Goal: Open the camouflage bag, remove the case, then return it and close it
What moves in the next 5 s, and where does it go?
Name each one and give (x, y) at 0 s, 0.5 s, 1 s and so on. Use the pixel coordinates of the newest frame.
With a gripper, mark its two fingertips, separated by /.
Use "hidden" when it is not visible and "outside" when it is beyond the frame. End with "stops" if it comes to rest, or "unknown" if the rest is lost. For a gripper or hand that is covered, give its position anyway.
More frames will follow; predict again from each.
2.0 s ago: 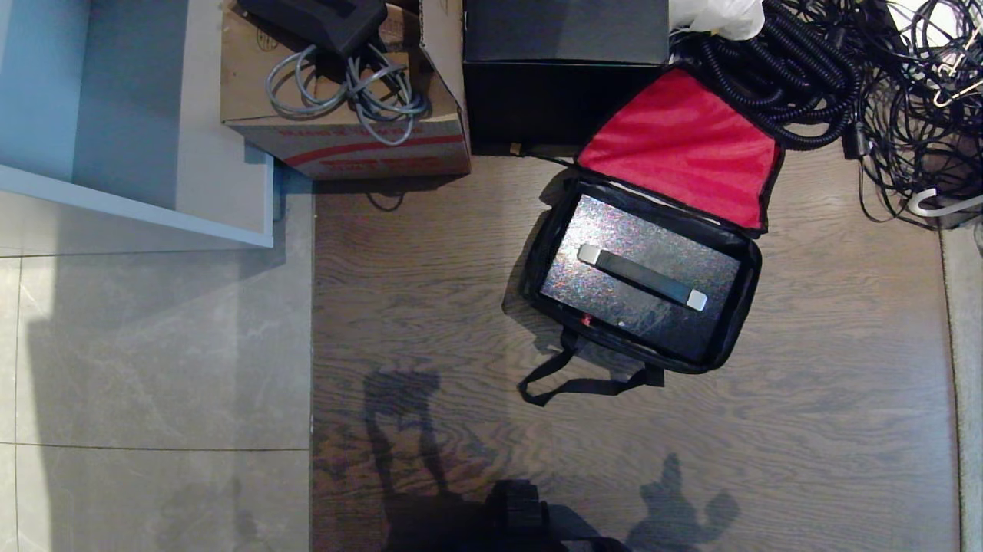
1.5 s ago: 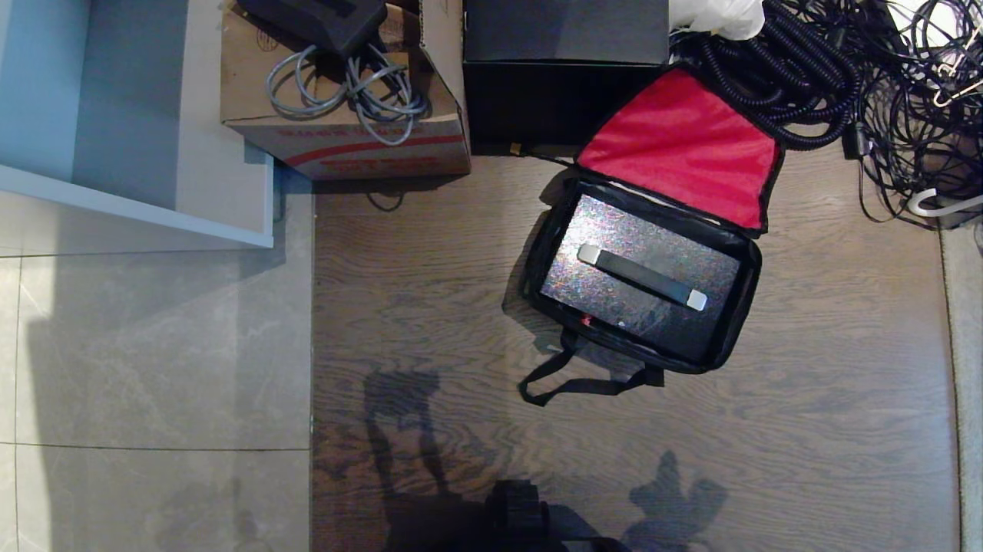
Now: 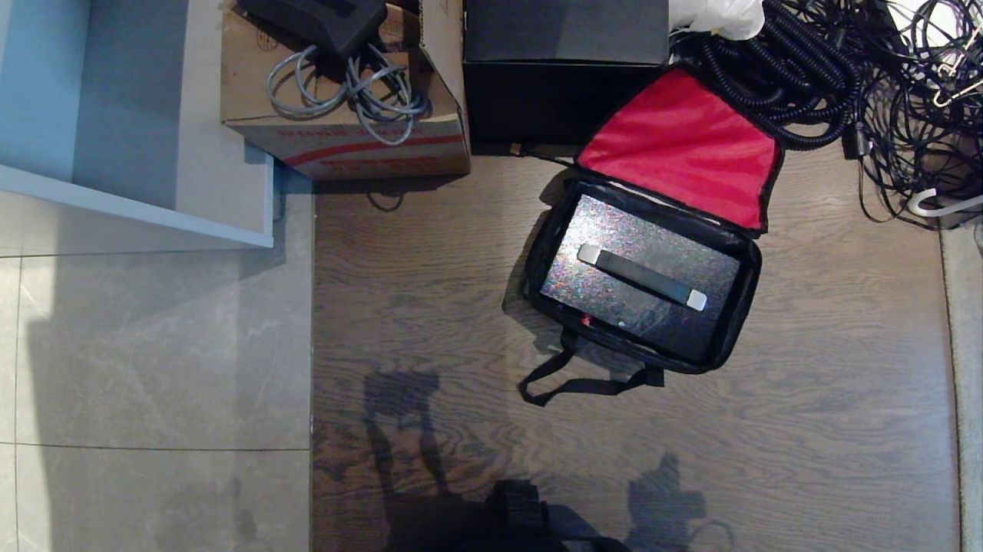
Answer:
robot's right gripper: outside outside outside outside outside outside outside outside outside (815, 374)/(816, 374) (667, 284)/(668, 284)

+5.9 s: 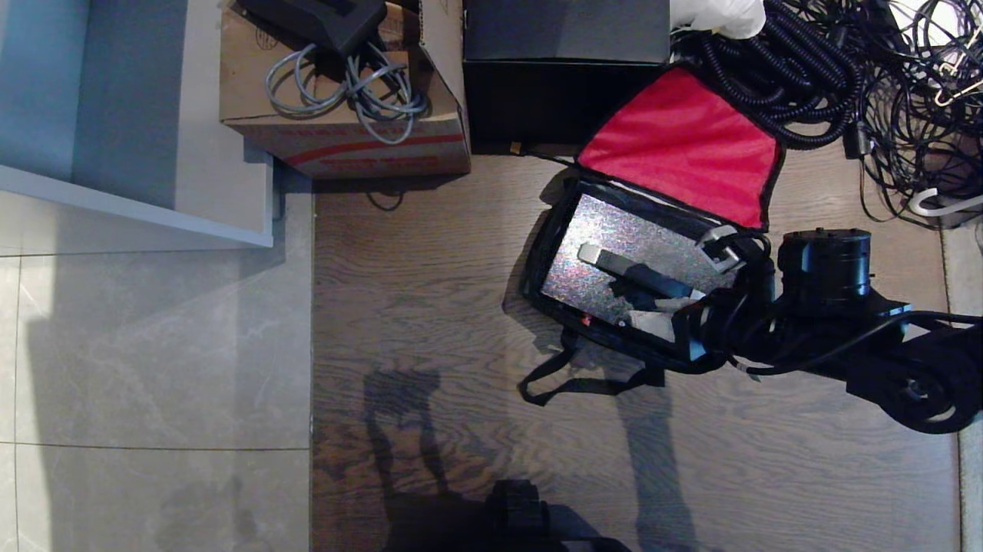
black bag with red-lined flap: (648, 241) (648, 241) (648, 241) (648, 241) (648, 241) (648, 241) (648, 241) (654, 264) (667, 336) (662, 342) (660, 328)
glossy black case with handle: (639, 274) (639, 274) (639, 274) (639, 274) (639, 274) (639, 274) (639, 274) (652, 294) (670, 360) (664, 366) (662, 349)
robot's right gripper: (626, 310)/(654, 297) (646, 286)/(703, 257) (630, 288)/(701, 250) (621, 297)/(684, 248) (633, 282)/(689, 234) (643, 269)/(695, 227) (657, 273)/(674, 259) (674, 301)/(679, 296) (674, 375)/(680, 370) (657, 388)/(679, 369) (646, 356)/(678, 336)

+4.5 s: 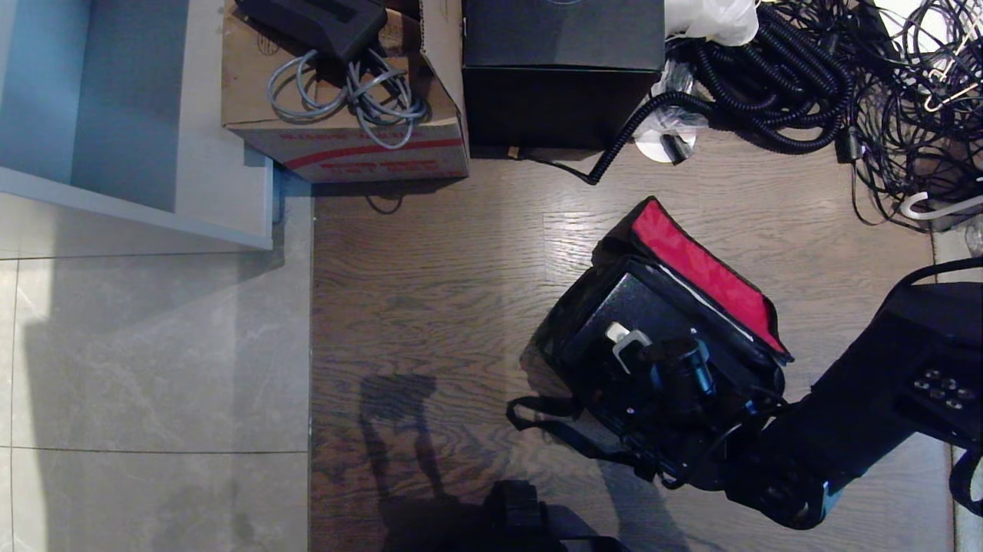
black bag with red-lined flap: (662, 342) (660, 327) (660, 315) (661, 308) (662, 304) (662, 304) (662, 301) (662, 293) (661, 283) (660, 271) (659, 265)
glossy black case with handle: (664, 366) (662, 347) (660, 332) (658, 323) (657, 317) (657, 317) (657, 315) (656, 306) (656, 295) (655, 282) (654, 276)
robot's right gripper: (656, 387)/(680, 367) (645, 354)/(678, 334) (640, 321)/(678, 305) (649, 324)/(694, 306) (660, 348)/(709, 323) (641, 358)/(697, 324) (616, 350)/(683, 310) stops

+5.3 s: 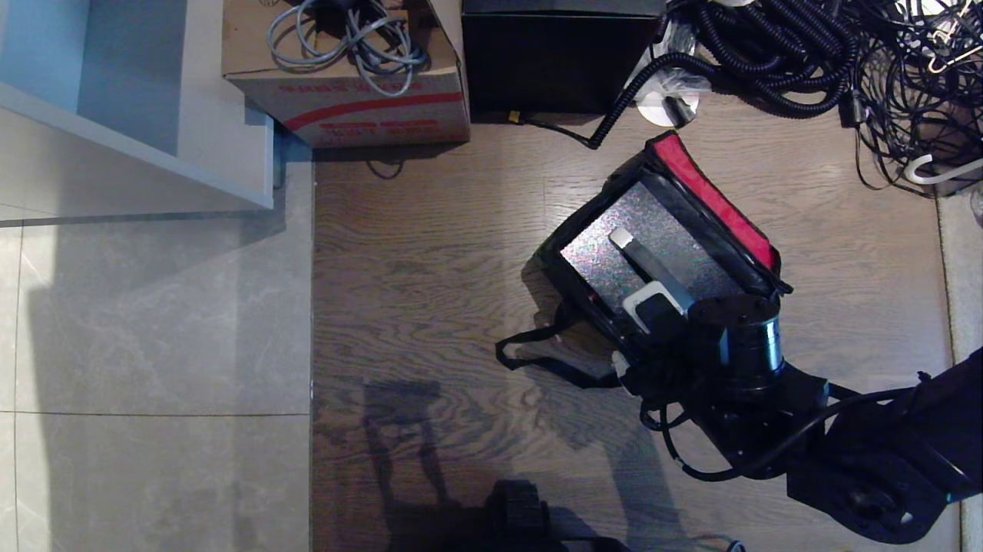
black bag with red-lined flap: (659, 265) (659, 265) (659, 265) (659, 265) (680, 252) (697, 241) (697, 243) (703, 242) (714, 240) stops
glossy black case with handle: (654, 276) (654, 276) (654, 276) (654, 276) (679, 259) (699, 245) (699, 246) (706, 247) (718, 245) stops
robot's right gripper: (616, 346)/(686, 304) (636, 304)/(708, 265) (650, 287)/(722, 253) (655, 270)/(726, 236) (679, 261)/(746, 225) (705, 252)/(770, 215) (711, 264)/(775, 233) (714, 275)/(772, 247) (727, 273)/(782, 250) (727, 287)/(777, 266) (735, 289)/(764, 276)

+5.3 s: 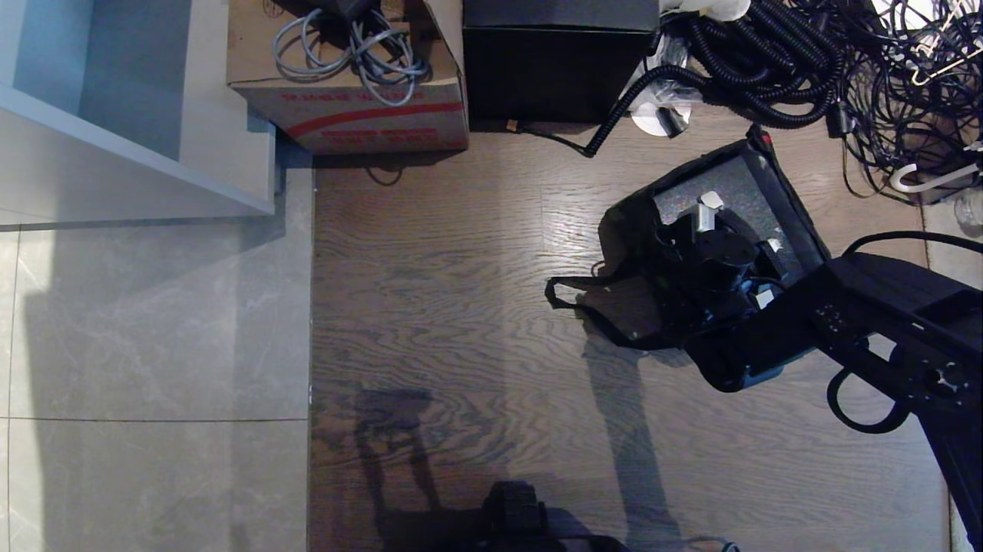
black bag with red-lined flap: (722, 242) (716, 249) (676, 258) (667, 260) (668, 258) (673, 256) (677, 262) (673, 275) (665, 299) stops
glossy black case with handle: (728, 248) (722, 255) (676, 261) (667, 265) (671, 262) (679, 257) (683, 271) (675, 284) (662, 307) stops
robot's right gripper: (745, 285)/(749, 283) (710, 289)/(714, 287) (658, 288)/(663, 286) (650, 288)/(654, 285) (676, 275)/(680, 272) (690, 270)/(693, 266) (691, 288)/(695, 283) (656, 327)/(682, 297) (639, 320)/(688, 281) (656, 309)/(712, 262) (662, 303)/(726, 255)

